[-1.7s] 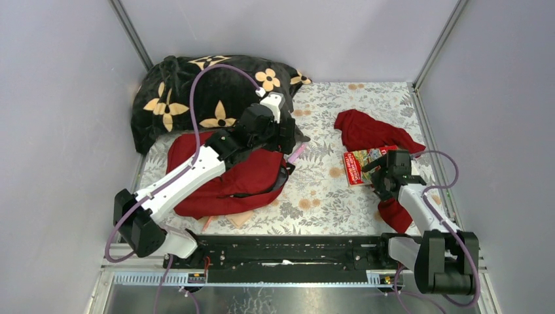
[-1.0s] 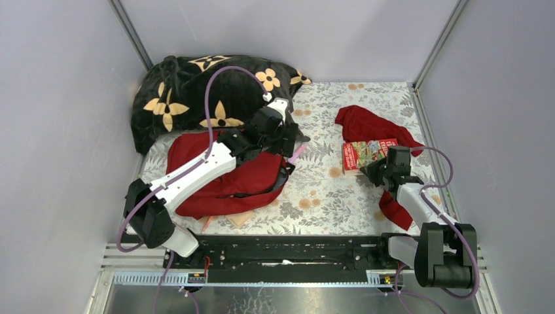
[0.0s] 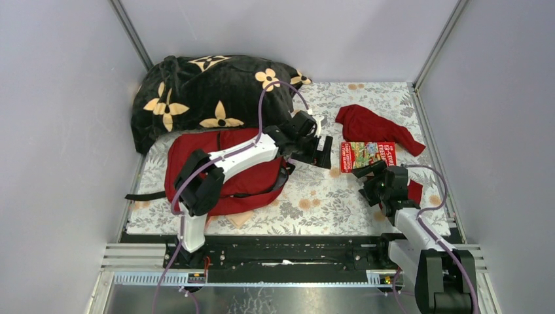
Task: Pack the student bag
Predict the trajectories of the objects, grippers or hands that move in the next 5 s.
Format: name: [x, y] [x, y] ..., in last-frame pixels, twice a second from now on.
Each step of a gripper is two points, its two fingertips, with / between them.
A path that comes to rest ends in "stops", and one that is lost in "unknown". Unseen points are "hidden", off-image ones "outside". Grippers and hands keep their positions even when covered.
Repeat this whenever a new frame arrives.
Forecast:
red paperback book: [368, 157] [367, 153] [358, 151] [333, 152] [309, 158] [298, 164] [295, 146] [281, 113] [277, 111] [274, 110] [271, 122]
robot's left gripper: [309, 160]/[329, 165] [310, 163]/[330, 167] [304, 156]/[324, 161] [287, 144]/[305, 144] [287, 167]/[300, 161] [288, 165]/[298, 159] [291, 143]/[293, 142] [274, 112]/[276, 110] [272, 110]/[273, 108] [265, 107]/[267, 104] [246, 111]/[258, 101]
robot's right gripper: [352, 170]/[360, 189] [359, 153]/[361, 170] [358, 165]/[358, 165] [335, 165]/[335, 165] [318, 170]/[318, 170] [312, 174]/[312, 174] [308, 159]/[319, 165] [306, 146]/[307, 156] [295, 126]/[291, 135] [286, 123]/[285, 124] [287, 136]/[286, 137]

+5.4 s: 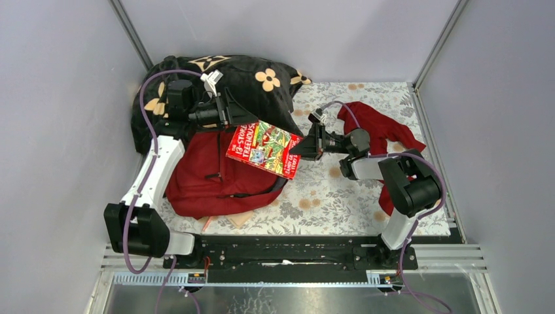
red paperback book: [265, 149] [265, 148] [265, 143] [266, 137] [266, 139] [307, 124] [338, 135] [356, 143] [345, 141] [294, 142] [254, 151]
robot's left gripper: [252, 123]/[259, 117] [255, 125]/[256, 124] [252, 118]/[253, 118] [252, 116]/[253, 115] [250, 118]/[251, 117] [229, 129]/[247, 123] [272, 155]/[294, 160] [265, 156]/[280, 159] [259, 140]/[259, 140] [218, 116]/[218, 116] [224, 118]/[224, 118]
robot's right gripper: [289, 152]/[288, 154] [289, 152]/[288, 153] [286, 138]/[293, 140] [291, 145]/[295, 151] [282, 141]/[281, 142] [318, 127]/[319, 128] [361, 140]/[364, 141] [359, 146]/[362, 147] [354, 147]/[357, 148] [305, 137]/[306, 139] [265, 150]/[266, 151]

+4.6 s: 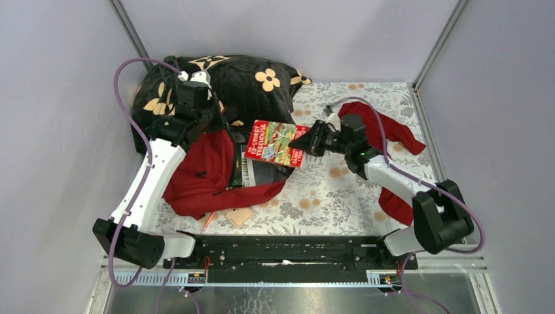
red paperback book: [277, 143] [246, 153] [221, 163] [222, 164] [222, 165] hidden hidden hidden hidden hidden hidden
pink highlighter: hidden [297, 154] hidden hidden hidden hidden [297, 154] [303, 158] [314, 164] stops
robot's left gripper: [223, 119]/[223, 119] [224, 116]/[224, 116] [226, 116]/[226, 116] [227, 117]/[227, 117] [229, 119]/[229, 119] [244, 135]/[244, 135] [221, 133]/[237, 126] [192, 148]/[207, 140] [223, 155]/[239, 153] [208, 150]/[224, 148] [207, 152]/[226, 150]
robot's right gripper: [290, 144]/[291, 145] [255, 154]/[257, 155] [215, 165]/[232, 165] [230, 164]/[250, 162] [248, 166]/[266, 165] [294, 157]/[316, 162] [287, 148]/[308, 154] [295, 152]/[313, 157] [319, 156]/[327, 159] [314, 160]/[327, 162] [313, 162]/[328, 165]

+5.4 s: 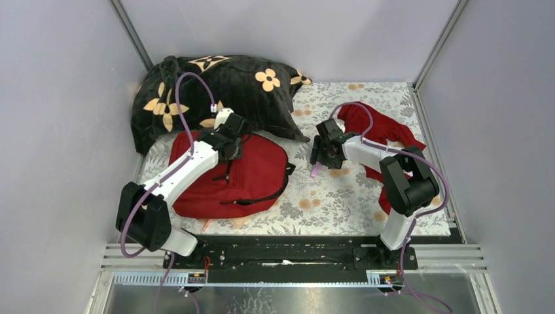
pink highlighter: [317, 166] [317, 166] [317, 166] [317, 166] [317, 166] [317, 166] [308, 164] [300, 162] [298, 160] [300, 156] [297, 153]
robot's left gripper: [209, 154]/[230, 153] [213, 150]/[232, 149] [212, 154]/[231, 153] [201, 148]/[221, 144] [211, 157]/[232, 155] [216, 155]/[221, 155] [213, 152]/[213, 152] [210, 149]/[210, 149] [208, 154]/[215, 152] [212, 152]/[212, 152] [214, 146]/[214, 146]
robot's right gripper: [313, 163]/[329, 166] [312, 164]/[328, 167] [312, 164]/[327, 167] [311, 164]/[327, 168] [311, 164]/[327, 168] [311, 164]/[324, 167] [317, 163]/[317, 163] [297, 155]/[316, 156] [295, 160]/[302, 159] [308, 162]/[310, 162] [292, 146]/[296, 146]

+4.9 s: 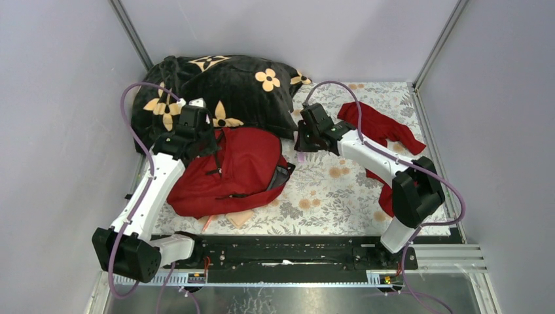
pink highlighter: [302, 153] [266, 157] [231, 160] [221, 156] stops
robot's right gripper: [297, 148]/[301, 148] [233, 141]/[236, 141] [229, 161]/[232, 161] [216, 152]/[219, 152] [211, 151]/[223, 154] [221, 157]/[228, 158] [211, 154]/[211, 154] [224, 152]/[229, 152] [233, 144]/[240, 145] [227, 151]/[232, 152] [220, 160]/[225, 161]

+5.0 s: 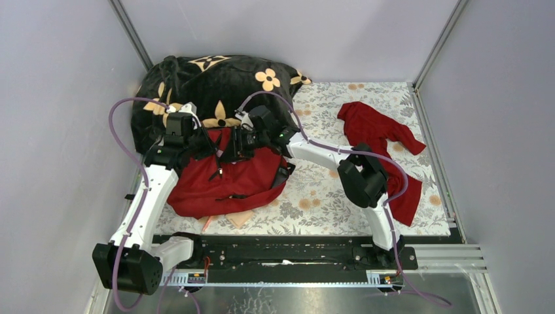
red backpack: [226, 173] [226, 173] [226, 173] [226, 173] [226, 173] [226, 173] [225, 170] [225, 160] [225, 158] [225, 160] [225, 163]
tan card wallet: [237, 213] [237, 213] [237, 213] [237, 213] [237, 213] [237, 213] [237, 213] [236, 213] [235, 213] [250, 196] [269, 177]
robot's left gripper: [217, 147]/[217, 147] [217, 147]/[217, 147] [217, 147]/[217, 147] [217, 147]/[217, 147] [217, 147]/[217, 147] [217, 149]/[217, 149] [215, 140]/[215, 140] [207, 118]/[207, 118] [210, 119]/[210, 119] [212, 124]/[212, 124] [216, 135]/[216, 135]
robot's right gripper: [220, 160]/[225, 161] [234, 152]/[241, 153] [232, 154]/[238, 155] [218, 155]/[220, 156] [211, 161]/[219, 163] [244, 158]/[256, 158] [266, 217]/[278, 208] [245, 216]/[262, 206] [244, 210]/[244, 210] [279, 213]/[279, 213] [281, 171]/[281, 171]

